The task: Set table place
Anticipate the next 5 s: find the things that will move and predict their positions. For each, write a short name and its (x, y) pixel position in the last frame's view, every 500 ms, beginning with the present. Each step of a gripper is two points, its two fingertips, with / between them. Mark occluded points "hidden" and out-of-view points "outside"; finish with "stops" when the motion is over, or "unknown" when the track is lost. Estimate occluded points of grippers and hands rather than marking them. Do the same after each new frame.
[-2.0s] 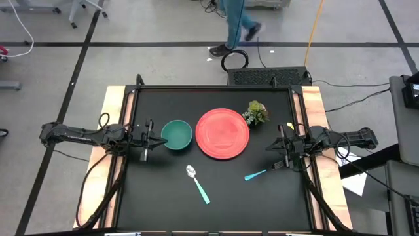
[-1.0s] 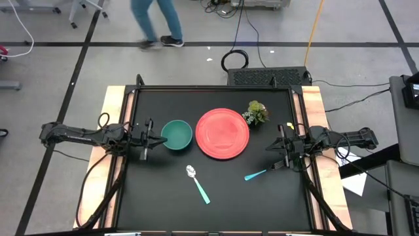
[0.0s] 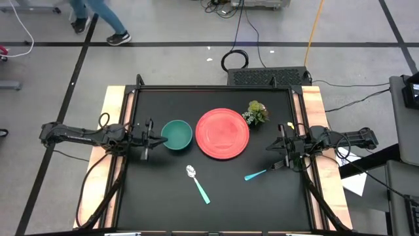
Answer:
left gripper: (168, 138)/(168, 140) (165, 130)/(166, 131) (162, 121)/(163, 123) (164, 116)/(164, 118) (173, 114)/(173, 116) (176, 116)/(176, 118) (175, 119)/(175, 121) (175, 121)/(174, 123) stops

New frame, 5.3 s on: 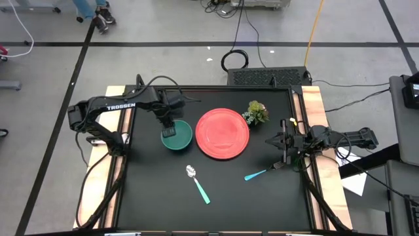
left gripper: (175, 123)/(174, 126) (175, 121)/(174, 128) (177, 121)/(177, 130) (176, 119)/(177, 130) (177, 118)/(179, 129) (177, 118)/(179, 129) (177, 114)/(178, 125) (177, 114)/(178, 125) (177, 116)/(177, 126) stops

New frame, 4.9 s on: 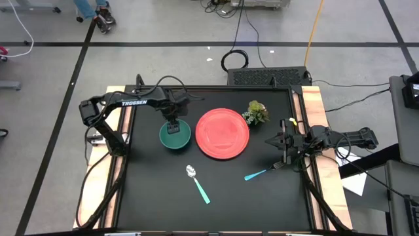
green bowl: (175, 134) (175, 134) (175, 134) (175, 135) (176, 136) (176, 134) (176, 133) (177, 133) (179, 132) (181, 131) (183, 131)
left gripper: (177, 118)/(177, 128) (177, 119)/(177, 127) (176, 121)/(176, 125) (176, 121)/(176, 124) (176, 121)/(176, 124) (176, 119)/(176, 122) (176, 118)/(176, 121) (176, 118)/(176, 120) (178, 117)/(178, 119) (180, 115)/(180, 118) (182, 115)/(182, 117)

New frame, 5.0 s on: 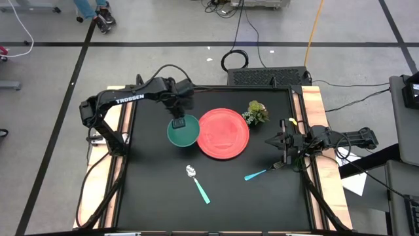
green bowl: (183, 131) (191, 127) (199, 125) (203, 125) (209, 124) (214, 122) (211, 125) (211, 128) (211, 131) stops
left gripper: (182, 115)/(182, 117) (188, 111)/(189, 114) (197, 109)/(197, 111) (201, 109)/(202, 112) (206, 109)/(206, 111) (209, 107)/(210, 109) (208, 110)/(208, 113) (209, 113)/(209, 116) (209, 116)/(210, 118) stops

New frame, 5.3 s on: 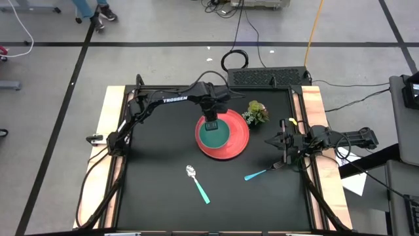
left gripper: (211, 119)/(212, 121) (211, 119)/(212, 121) (211, 119)/(212, 121) (212, 119)/(212, 122) (212, 118)/(212, 123) (210, 117)/(212, 125) (211, 116)/(213, 125) (213, 113)/(215, 123) (209, 107)/(210, 117) (201, 98)/(200, 108) (194, 90)/(194, 100)

